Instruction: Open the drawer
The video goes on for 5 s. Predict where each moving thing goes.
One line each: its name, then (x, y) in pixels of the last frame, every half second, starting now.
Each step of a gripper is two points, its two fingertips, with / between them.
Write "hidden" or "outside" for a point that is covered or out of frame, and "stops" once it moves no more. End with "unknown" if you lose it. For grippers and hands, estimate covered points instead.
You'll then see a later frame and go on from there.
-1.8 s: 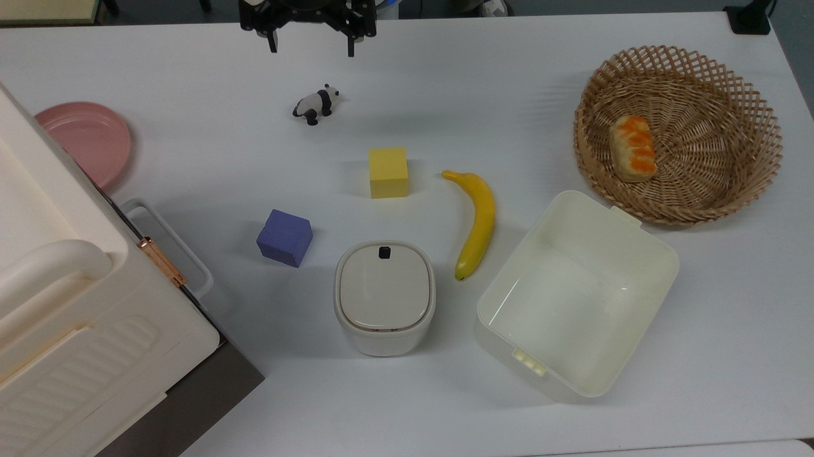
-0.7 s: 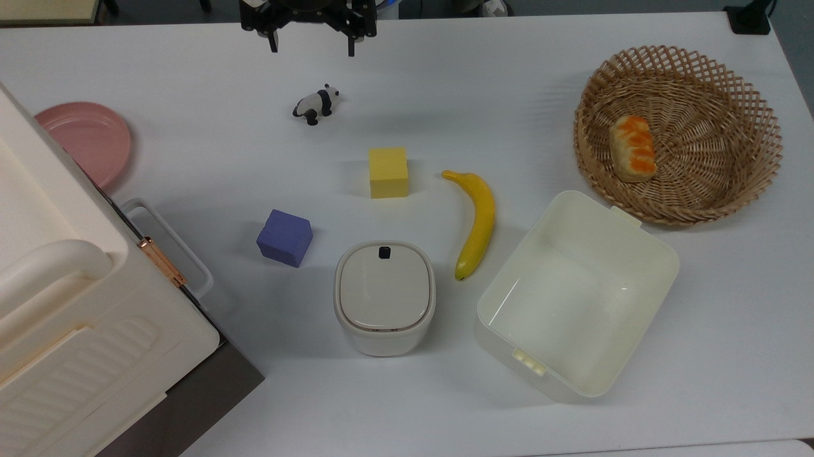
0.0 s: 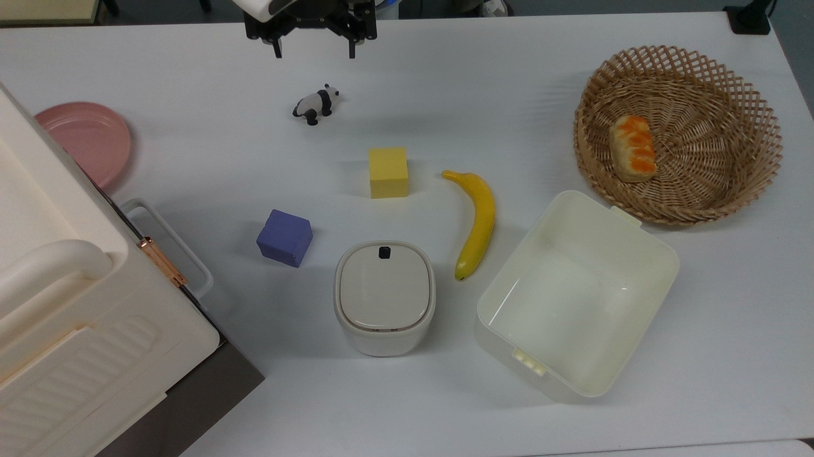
wooden drawer with white handle: (103, 289) (103, 289) (103, 289) (103, 289) (103, 289) (103, 289) (113, 284) (128, 274) (134, 270) stops
gripper: (283, 54)/(349, 53) (259, 104)/(322, 88) (191, 170)/(253, 153) (160, 222)/(215, 208) (158, 243)/(204, 231) (168, 247)/(192, 240) (180, 245)/(193, 241) (227, 209)/(236, 206) (281, 167)/(288, 164) (310, 144)/(319, 140) (221, 193)/(241, 187)

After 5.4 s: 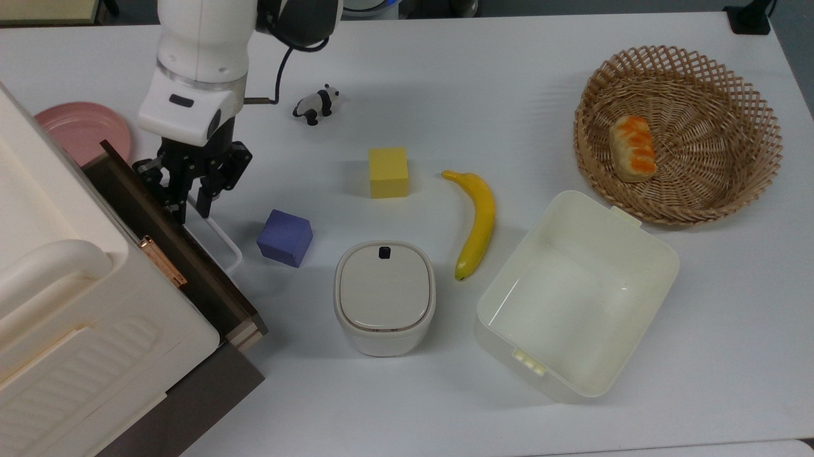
wooden drawer with white handle: (134, 270) (134, 270) (134, 270) (134, 270) (134, 270) (134, 270) (135, 269) (141, 265) (180, 241) (195, 232) (201, 228)
gripper: (181, 220)/(203, 215) (180, 223)/(201, 218) (179, 223)/(200, 218) (178, 221)/(199, 216) (198, 219)/(218, 213) (202, 222)/(216, 218) (203, 222)/(212, 219) (208, 219)/(216, 217) (252, 195)/(258, 193) (277, 184)/(285, 180) (294, 153)/(348, 136)

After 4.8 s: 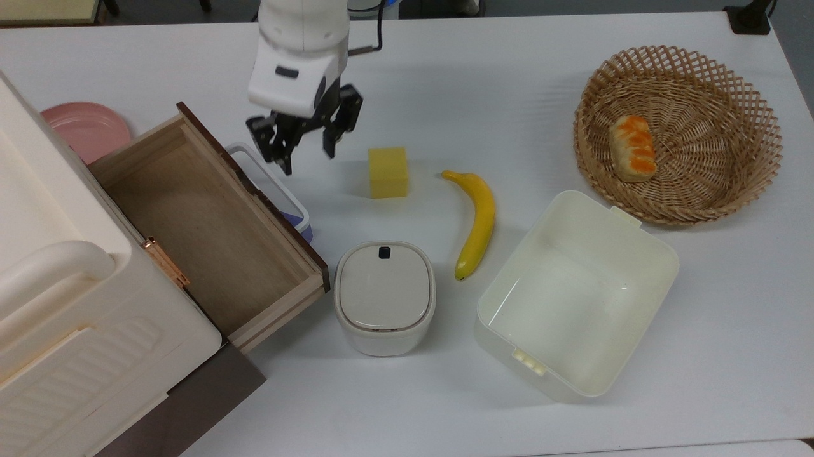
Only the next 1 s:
gripper: (289, 172)/(326, 158) (322, 89)/(388, 88) (303, 73)/(370, 79)

